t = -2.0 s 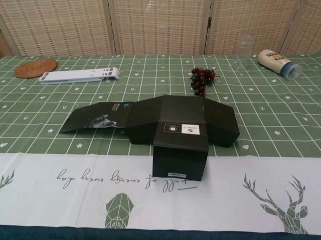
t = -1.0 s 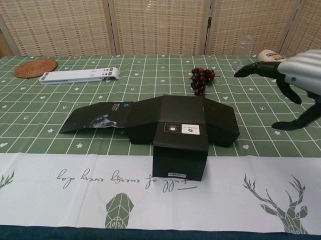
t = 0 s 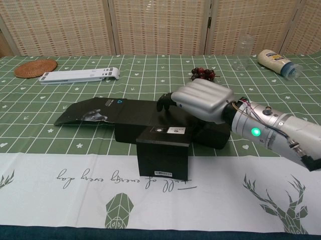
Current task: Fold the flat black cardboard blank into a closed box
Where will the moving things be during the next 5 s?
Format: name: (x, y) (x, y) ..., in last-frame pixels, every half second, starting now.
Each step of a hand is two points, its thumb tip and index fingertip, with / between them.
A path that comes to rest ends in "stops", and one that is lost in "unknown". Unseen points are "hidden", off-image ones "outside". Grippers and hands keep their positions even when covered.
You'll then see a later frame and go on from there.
black cardboard box blank: (152, 130) (150, 116) (123, 104) (143, 98) (173, 113) (166, 122) (170, 119) (190, 122) (191, 125) (186, 127) (154, 135)
right robot hand: (186, 130)/(159, 110) (168, 107)/(155, 97) (188, 58)/(168, 50) (211, 67)/(193, 62) (207, 86)/(191, 72) (202, 88)/(180, 55) (205, 72)/(200, 26) (226, 80)/(218, 32) (260, 123)/(239, 79) (269, 134)/(245, 100) (221, 143)/(197, 119)

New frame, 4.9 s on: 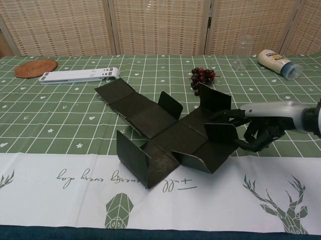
black cardboard box blank: (168, 133) (112, 144) (114, 149) (114, 149) (115, 149) (115, 149) (102, 151) (97, 152) (97, 152) (99, 151) (119, 143)
right robot hand: (234, 142)/(210, 119) (181, 138)/(156, 111) (172, 100)/(145, 81) (156, 93)/(141, 97) (161, 96)/(155, 109) (187, 99)/(181, 113) (165, 99)/(159, 111) (135, 87)/(126, 102) (109, 103)/(104, 117) (101, 114)/(99, 125) (132, 107)/(133, 121)

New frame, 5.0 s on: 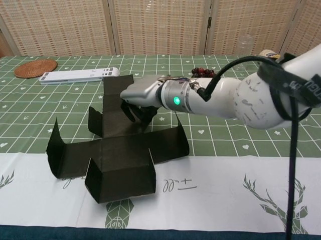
black cardboard box blank: (119, 143) (128, 141) (128, 141) (128, 141) (128, 141) (126, 140) (125, 141) (125, 145) (125, 146) (129, 146) (131, 146)
left robot hand: outside outside outside (2, 164)/(38, 134) (32, 196)/(79, 168) (41, 206)/(88, 184) (43, 210)/(89, 189) (37, 211)/(78, 196) (17, 188)/(53, 172) (23, 169)/(59, 149) (21, 156)/(58, 132)
right robot hand: (132, 107)/(133, 121) (156, 111)/(157, 126) (153, 96)/(154, 108) (152, 91)/(152, 103) (147, 96)/(147, 109) (143, 93)/(142, 107) (140, 95)/(139, 109) (148, 103)/(149, 116) (152, 116)/(153, 131) (156, 118)/(156, 133) (163, 127)/(153, 127)

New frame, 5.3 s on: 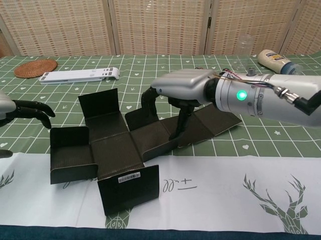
black cardboard box blank: (131, 146) (131, 146) (138, 142) (144, 138) (144, 138) (144, 138) (144, 138) (144, 138) (144, 138) (142, 138) (138, 138)
left robot hand: (12, 154)/(50, 127) (32, 176)/(75, 143) (52, 172)/(93, 140) (62, 160)/(99, 129) (41, 149)/(76, 116) (47, 153)/(79, 118) (52, 153)/(84, 119) (57, 154)/(89, 120) (64, 155)/(95, 122) (70, 156)/(102, 124) (73, 157)/(109, 129)
right robot hand: (170, 139)/(147, 116) (176, 128)/(154, 104) (185, 123)/(163, 99) (199, 118)/(179, 95) (235, 107)/(220, 95) (253, 107)/(240, 102) (258, 112)/(246, 108) (257, 115)/(246, 111) (251, 118)/(240, 114) (241, 121)/(230, 117) (228, 124)/(216, 119)

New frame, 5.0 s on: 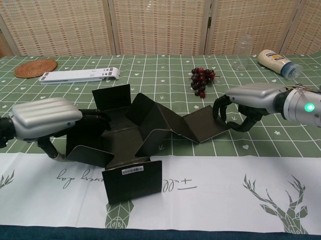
black cardboard box blank: (138, 138) (127, 139) (121, 142) stops
left robot hand: (73, 157)/(109, 129) (59, 147)/(97, 115) (49, 127)/(83, 89) (73, 111)/(98, 82) (93, 99)/(106, 89) (94, 91)/(98, 93) (93, 95)/(94, 98) (86, 87)/(89, 88) (59, 71)/(68, 69) (39, 68)/(51, 65) (31, 69)/(44, 66)
right robot hand: (228, 124)/(216, 119) (232, 111)/(219, 105) (238, 81)/(224, 74) (241, 74)/(226, 69) (243, 73)/(228, 68) (245, 75)/(230, 71) (247, 77)/(232, 73) (242, 91)/(220, 71) (221, 122)/(188, 78) (199, 141)/(167, 98) (187, 150)/(157, 108)

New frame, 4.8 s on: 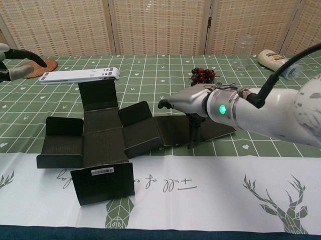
black cardboard box blank: (121, 140) (121, 140) (121, 140) (122, 141) (123, 141) (130, 140) (142, 137) (145, 136) (143, 136) (142, 135) (139, 137)
left robot hand: (33, 68)/(46, 66) (28, 69)/(41, 67) (27, 70)/(41, 68) (26, 71)/(40, 69) (23, 72)/(37, 69) (20, 89)/(36, 75) (21, 125)/(45, 88) (44, 144)/(71, 97) (69, 148)/(94, 97) (84, 144)/(100, 88) (94, 145)/(97, 89)
right robot hand: (190, 148)/(159, 106) (184, 152)/(155, 112) (184, 154)/(154, 113) (183, 152)/(154, 114) (183, 149)/(156, 115) (188, 144)/(161, 113) (198, 140)/(169, 109) (200, 139)/(172, 107) (197, 139)/(169, 106) (190, 134)/(158, 102) (185, 133)/(151, 104)

